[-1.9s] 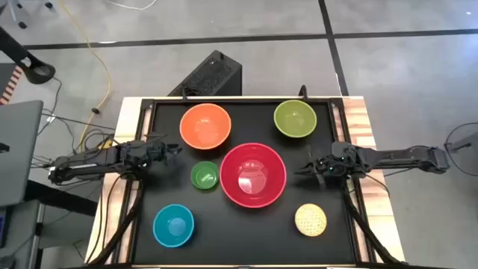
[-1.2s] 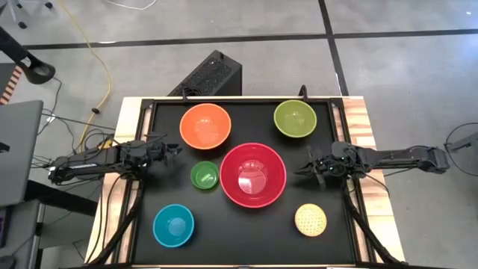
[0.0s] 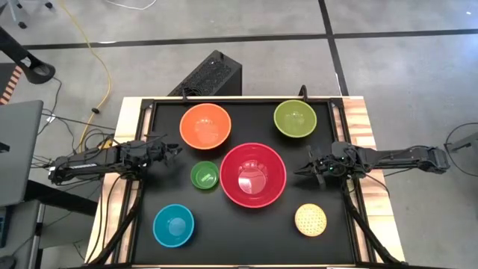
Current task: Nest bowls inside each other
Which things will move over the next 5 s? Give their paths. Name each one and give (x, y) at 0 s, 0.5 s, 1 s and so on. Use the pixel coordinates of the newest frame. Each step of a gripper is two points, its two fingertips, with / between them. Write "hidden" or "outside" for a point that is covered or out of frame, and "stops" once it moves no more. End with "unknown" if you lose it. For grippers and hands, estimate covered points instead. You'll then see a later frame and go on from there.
orange bowl: (205, 126) (205, 126) (205, 126) (205, 126) (205, 126) (205, 126) (205, 126) (205, 126) (205, 126) (207, 127) (218, 110)
robot's left gripper: (180, 146)/(183, 150) (182, 147)/(184, 148) (183, 145)/(184, 146) (184, 123)/(188, 126) (181, 104)/(186, 106) (171, 109)/(177, 111) (166, 111)/(171, 113) (164, 111)/(170, 113) (164, 112)/(170, 114) (163, 115)/(169, 117) (168, 118)/(173, 121)
robot's right gripper: (293, 173)/(293, 172) (293, 173)/(293, 172) (293, 166)/(292, 165) (300, 124)/(299, 124) (264, 117)/(269, 115) (230, 116)/(239, 111) (220, 115)/(228, 110) (223, 109)/(233, 105) (223, 120)/(233, 115) (224, 123)/(229, 120) (235, 99)/(236, 99)

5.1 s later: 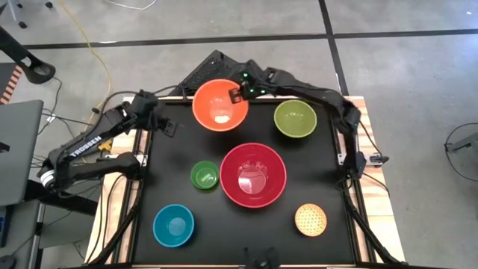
orange bowl: (220, 105) (246, 153) (248, 160) (251, 167) (251, 171) (251, 175) stops
robot's left gripper: (171, 120)/(176, 122) (179, 125)/(184, 128) stops
robot's right gripper: (239, 96)/(240, 96) (261, 129)/(261, 129) (266, 149)/(266, 149) (268, 154)/(269, 153) (267, 158)/(268, 158) (265, 160)/(269, 158) (269, 148)/(276, 145) (301, 113)/(312, 112) (308, 117)/(318, 115) (309, 121)/(313, 120) (308, 100)/(308, 100)

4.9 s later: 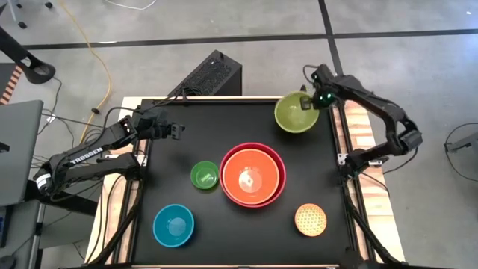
lime green bowl: (297, 112) (267, 122) (256, 164) (251, 171) (249, 176) stops
blue bowl: (173, 226) (173, 226) (173, 226) (173, 226) (173, 226) (173, 226) (173, 226) (173, 226) (173, 226) (178, 215) (182, 205)
robot's left gripper: (182, 125)/(186, 127) (181, 124)/(186, 126) (181, 123)/(185, 126) (182, 124)/(186, 127) (182, 125)/(186, 128) (182, 125)/(186, 127) (190, 148)/(190, 152) (186, 178)/(186, 182) (173, 204)/(171, 209) (174, 207)/(173, 213) (172, 213)/(172, 213)
robot's right gripper: (311, 107)/(312, 107) (279, 118)/(280, 118) (272, 156)/(273, 156) (266, 168)/(267, 167) (264, 168)/(268, 167) (264, 166)/(273, 163) (243, 161)/(250, 157) (218, 187)/(218, 180) (218, 214)/(217, 205) (217, 210)/(218, 201) (220, 218)/(221, 210)

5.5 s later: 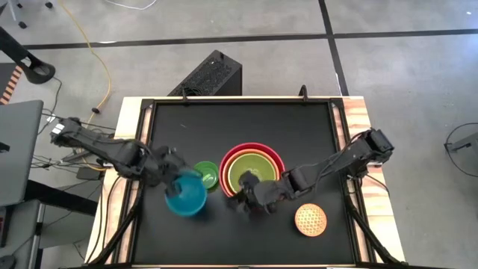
blue bowl: (186, 194) (204, 160) (210, 154) (223, 155) (236, 165) (249, 175) stops
robot's left gripper: (183, 180)/(183, 180) (195, 149)/(195, 149) (201, 144)/(201, 144) (211, 145)/(213, 146) (200, 137)/(203, 142) (177, 129)/(181, 133) (189, 141)/(192, 144) (189, 142)/(192, 145) (189, 147)/(191, 151) (192, 157)/(195, 161) (196, 156)/(199, 160)
robot's right gripper: (226, 205)/(229, 199) (222, 158)/(227, 154) (225, 152)/(230, 148) (236, 148)/(236, 148) (256, 145)/(256, 144) (262, 168)/(262, 168) (262, 171)/(263, 171) (261, 171)/(265, 170) (260, 171)/(267, 169) (280, 194)/(286, 191) (314, 219)/(323, 214)

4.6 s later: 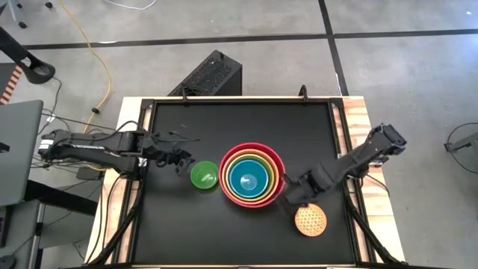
yellow patterned bowl: (311, 220) (311, 220) (311, 220) (308, 219) (308, 219) (267, 195) (246, 176) stops
robot's left gripper: (193, 157)/(196, 161) (196, 156)/(199, 160) (196, 157)/(199, 161) (196, 157)/(199, 161) (196, 158)/(199, 162) (196, 157)/(199, 162) (196, 160)/(198, 164) (195, 161)/(198, 166) (195, 161)/(198, 165) (195, 160)/(198, 165) (194, 167)/(197, 171)
robot's right gripper: (291, 201)/(298, 197) (316, 218)/(326, 214) (316, 216)/(325, 211) (315, 215)/(318, 213) (316, 215)/(316, 215) (276, 189)/(276, 189) (256, 170)/(256, 170) (257, 169)/(257, 169) (259, 172)/(259, 171) (259, 173)/(266, 169) (255, 181)/(262, 176)

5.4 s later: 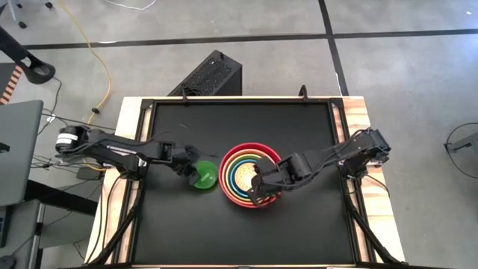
small translucent green bowl: (204, 175) (205, 166) (208, 158) (222, 159) (228, 159) (233, 161) (239, 166) (244, 172) (249, 177) stops
robot's left gripper: (196, 171)/(199, 175) (200, 171)/(200, 171) (203, 151)/(203, 151) (221, 149)/(221, 149) (225, 147)/(225, 147) (224, 149)/(226, 153) (192, 128)/(195, 134) (192, 146)/(191, 150) (191, 148)/(190, 153) stops
robot's right gripper: (257, 190)/(264, 185) (254, 191)/(261, 187) (231, 160)/(238, 158) (234, 155)/(241, 152) (241, 154)/(243, 154) (253, 156)/(253, 156) (260, 167)/(260, 167) (258, 169)/(258, 169) (258, 171)/(259, 171) (256, 171)/(260, 169) (255, 172)/(260, 168)

